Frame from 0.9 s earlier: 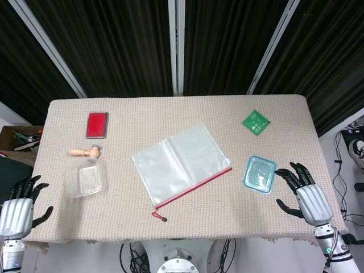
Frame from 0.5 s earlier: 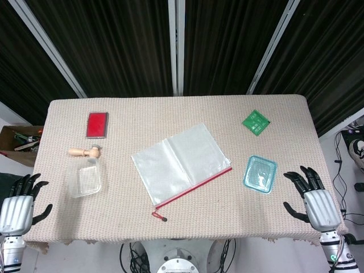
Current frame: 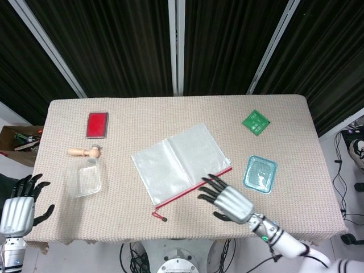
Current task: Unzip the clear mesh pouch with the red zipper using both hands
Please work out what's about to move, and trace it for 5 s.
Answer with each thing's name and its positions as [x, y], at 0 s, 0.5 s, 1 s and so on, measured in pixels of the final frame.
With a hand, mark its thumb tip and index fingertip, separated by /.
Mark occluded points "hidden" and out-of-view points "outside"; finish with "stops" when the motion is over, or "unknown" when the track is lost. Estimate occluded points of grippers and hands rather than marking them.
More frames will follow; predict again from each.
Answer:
clear mesh pouch with red zipper: [181, 164] [181, 164] [181, 164] [181, 164] [181, 164] [179, 162] [177, 161] [177, 161] [177, 161] [176, 161] [172, 162]
left robot hand: [53, 205]/[50, 183] [51, 205]/[47, 183] [49, 205]/[45, 183] [49, 205]/[45, 183] [55, 203]/[52, 182] [91, 194]/[92, 173] [123, 187]/[127, 166] [139, 189]/[140, 168] [148, 189]/[148, 169] [148, 190]/[148, 171] [147, 188]/[146, 178]
right robot hand: [214, 213]/[198, 197] [159, 214]/[149, 206] [158, 218]/[144, 210] [157, 220]/[143, 212] [154, 218]/[141, 211] [147, 204]/[137, 196] [142, 191]/[133, 183] [142, 188]/[134, 179] [142, 185]/[135, 177] [145, 185]/[138, 177] [154, 185]/[149, 177]

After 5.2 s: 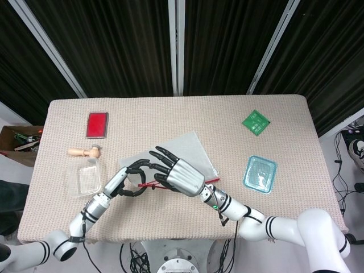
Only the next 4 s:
clear mesh pouch with red zipper: [170, 162] [169, 161] [168, 161] [168, 159] [168, 158] [169, 157] [175, 157] stops
left robot hand: [146, 187]/[144, 182] [145, 186]/[143, 182] [143, 183]/[141, 179] [139, 179]/[136, 175] [133, 176]/[130, 172] [127, 173]/[124, 169] [129, 177]/[128, 170] [119, 183]/[123, 163] [67, 179]/[67, 156]
right robot hand: [159, 184]/[155, 177] [158, 183]/[154, 178] [164, 182]/[161, 177] [178, 179]/[175, 174] [203, 176]/[200, 170] [230, 172]/[228, 166] [239, 174]/[237, 164] [250, 181]/[244, 153] [286, 175]/[287, 146]

